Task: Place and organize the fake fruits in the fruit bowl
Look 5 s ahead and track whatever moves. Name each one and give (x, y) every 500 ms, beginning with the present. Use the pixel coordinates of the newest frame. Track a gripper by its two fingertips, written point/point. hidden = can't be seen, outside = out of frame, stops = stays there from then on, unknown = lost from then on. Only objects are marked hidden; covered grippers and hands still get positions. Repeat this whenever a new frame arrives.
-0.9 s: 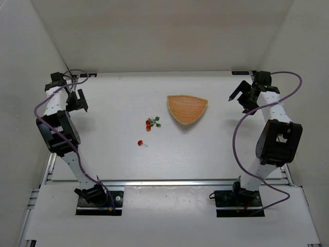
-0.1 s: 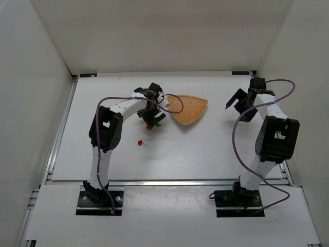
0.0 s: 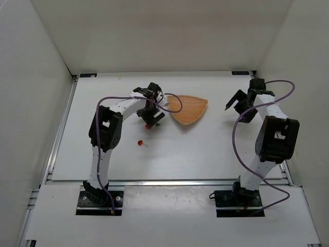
red cherry cluster with green leaves: (153, 122) (153, 121) (158, 112) (176, 92) (184, 104) hidden (187, 109) stops
single red cherry with stem: (141, 143) (141, 143) (141, 143) (141, 143) (141, 143) (141, 143) hidden hidden (157, 123) hidden (191, 107)
robot's left gripper: (141, 117)/(150, 128) (145, 120)/(150, 125) (152, 108)/(156, 111) (175, 91)/(178, 94) (179, 90)/(188, 99) (111, 76)/(126, 79) (80, 110)/(98, 108) (84, 109)/(100, 107) (85, 112)/(101, 109) (86, 108)/(102, 106) (85, 108)/(101, 107)
robot's right gripper: (227, 110)/(239, 120) (227, 110)/(239, 120) (227, 109)/(240, 120) (227, 107)/(240, 118) (226, 103)/(239, 113) (163, 113)/(176, 107) (141, 146)/(151, 137) (145, 141)/(145, 141) (152, 127)/(152, 127) (187, 102)/(187, 102) (187, 105)/(199, 110)

